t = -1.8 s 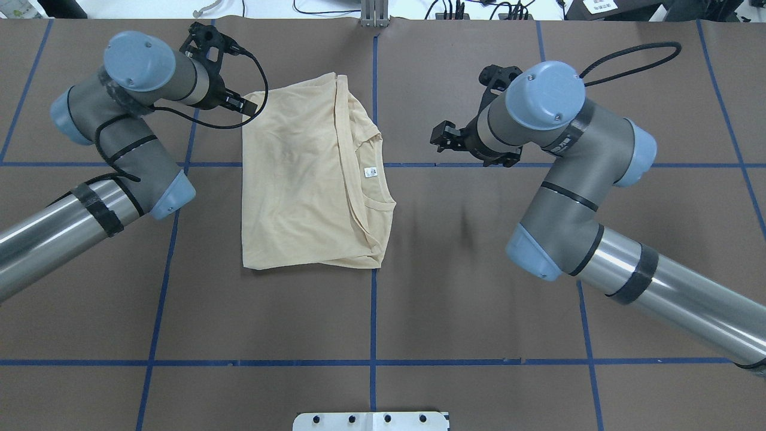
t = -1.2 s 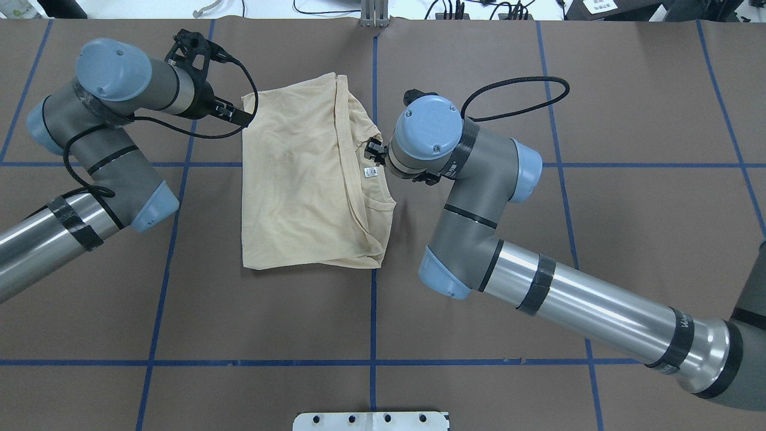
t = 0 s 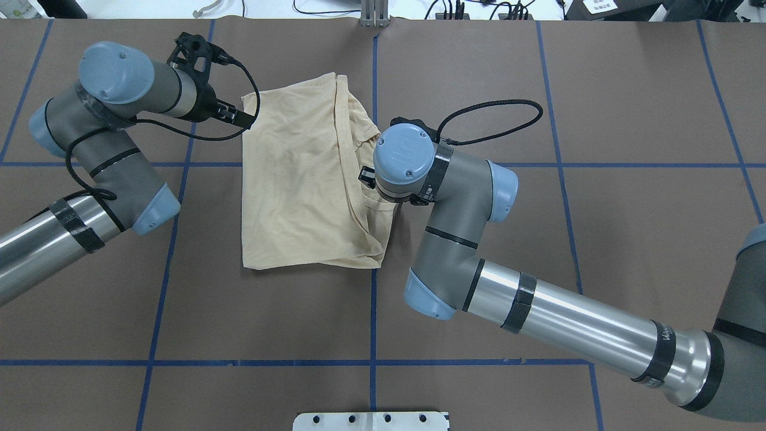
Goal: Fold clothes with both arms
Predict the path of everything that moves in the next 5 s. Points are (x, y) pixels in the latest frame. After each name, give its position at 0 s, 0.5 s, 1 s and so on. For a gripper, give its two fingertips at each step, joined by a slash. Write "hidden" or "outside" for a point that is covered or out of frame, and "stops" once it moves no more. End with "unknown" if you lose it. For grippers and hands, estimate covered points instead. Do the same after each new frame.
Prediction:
cream shirt: (314, 177) (314, 177) (314, 177) (314, 177) (314, 177) (314, 177) (314, 177) (319, 179) (351, 205) (367, 220) (369, 224)
robot's right gripper: (384, 191)/(402, 198) (384, 194)/(401, 200) (383, 200)/(399, 206) (387, 207)/(395, 210) (386, 209)/(395, 212) (387, 214)/(398, 218) (390, 216)/(393, 217) (398, 215)/(398, 215) (439, 239)/(439, 239) (444, 272)/(445, 272) (425, 247)/(452, 252)

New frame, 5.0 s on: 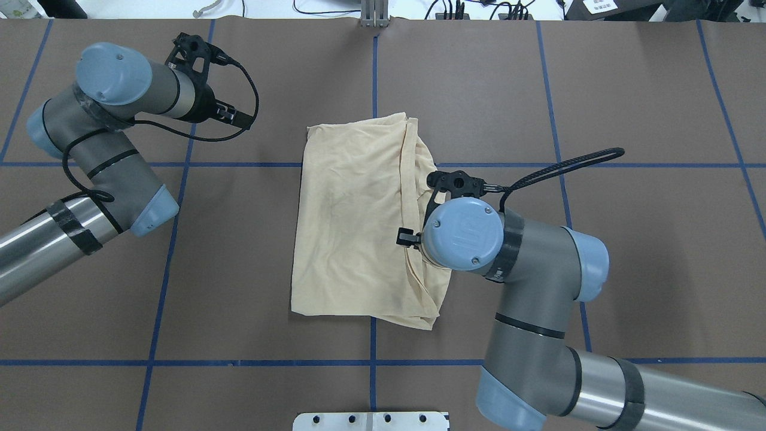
robot's left gripper: (213, 105)/(250, 122) (213, 106)/(249, 123) (213, 106)/(249, 123) (212, 107)/(249, 123) (212, 107)/(249, 123) (212, 107)/(248, 123) (215, 107)/(251, 124) (232, 131)/(269, 139) (266, 211)/(304, 214) (285, 268)/(325, 269) (289, 295)/(316, 296)
robot's right gripper: (421, 245)/(450, 251) (397, 253)/(442, 259) (402, 275)/(448, 275) (417, 281)/(462, 277) (451, 282)/(497, 276) (458, 275)/(504, 270) (447, 215)/(494, 215) (448, 202)/(494, 207) (428, 234)/(474, 242) (423, 248)/(469, 257) (422, 249)/(469, 258)

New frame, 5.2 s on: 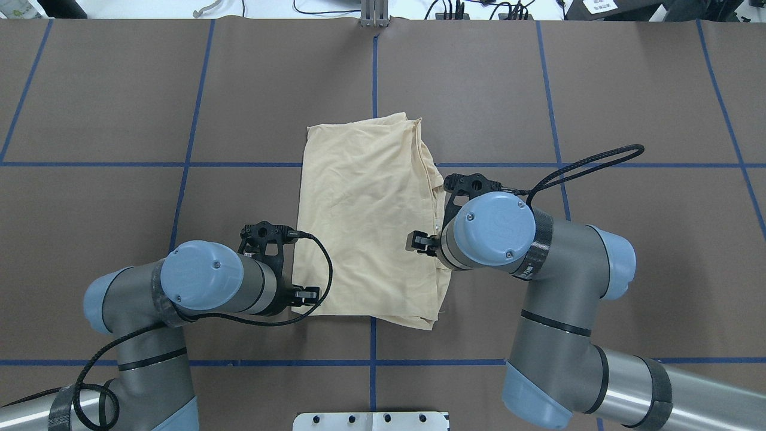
robot's left gripper: (287, 298)/(315, 300) (289, 300)/(313, 301) (290, 300)/(314, 302) (290, 300)/(312, 302) (292, 302)/(311, 304) (298, 308)/(312, 308) (307, 308)/(308, 308) stops
robot's right gripper: (422, 249)/(469, 258) (422, 250)/(469, 259) (423, 250)/(469, 259) (424, 251)/(470, 260) (424, 251)/(471, 260) (424, 253)/(471, 261) (421, 264)/(467, 274) (425, 286)/(466, 299) (426, 298)/(460, 309) (427, 302)/(452, 309) (429, 302)/(447, 307)

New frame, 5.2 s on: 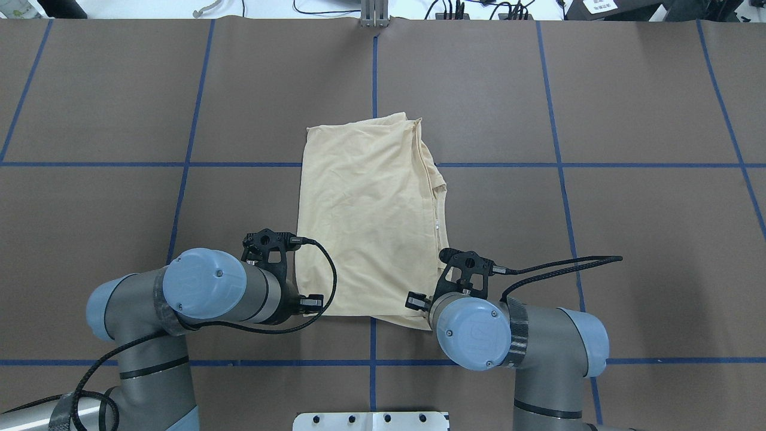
cream shirt: (370, 224) (370, 224) (372, 227) (373, 267) (368, 254) (368, 244) (368, 234) (369, 225) (371, 218) (371, 212) (367, 210)
robot's left gripper: (306, 308)/(307, 308) (306, 308)/(307, 308) (314, 310)/(315, 310) (319, 337)/(320, 337) (312, 310)/(313, 310) (299, 243)/(300, 243) (311, 210)/(312, 210) (305, 190)/(305, 190) (304, 184)/(305, 184) (304, 183)/(305, 183) (294, 174)/(303, 174)
robot's right gripper: (430, 303)/(445, 307) (434, 304)/(435, 305) (431, 301)/(432, 301) (439, 328)/(440, 328) (437, 293)/(438, 293) (430, 232)/(431, 233) (417, 198)/(418, 198) (415, 175)/(416, 175) (420, 169)/(421, 169) (416, 159)/(417, 160) (409, 153)/(413, 154)

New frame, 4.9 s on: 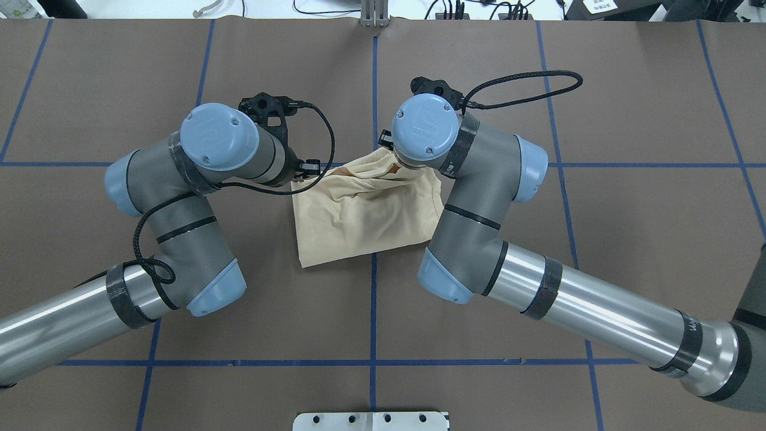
robot's left gripper: (298, 176)/(302, 176) (271, 158)/(305, 162) (230, 135)/(270, 149) (225, 133)/(265, 147) (225, 133)/(265, 147) (226, 132)/(266, 146) (225, 132)/(265, 146) (208, 128)/(249, 143) (112, 105)/(151, 129) (45, 124)/(84, 146) outside/(24, 132)
robot's right gripper: (411, 155)/(412, 156) (388, 133)/(422, 147) (368, 181)/(411, 195) (369, 203)/(412, 205) (364, 183)/(406, 181) (365, 137)/(406, 136) (365, 116)/(407, 117) (438, 125)/(482, 122) (581, 140)/(629, 130) (743, 164)/outside outside

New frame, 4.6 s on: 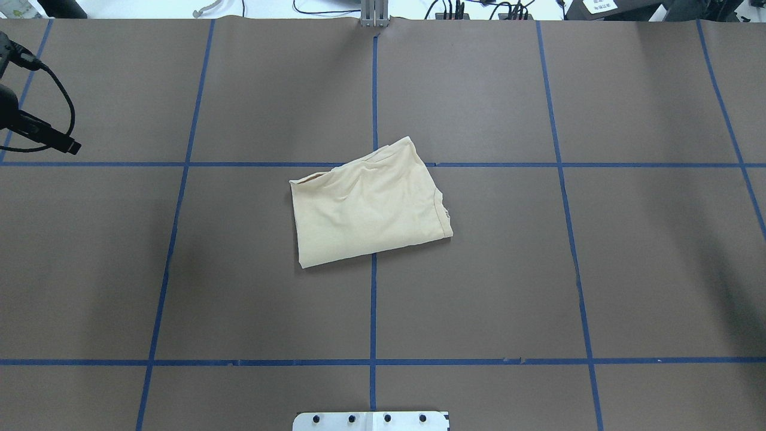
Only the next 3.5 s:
robot's left gripper: (35, 127)/(74, 148) outside/(0, 127) outside outside outside outside stops

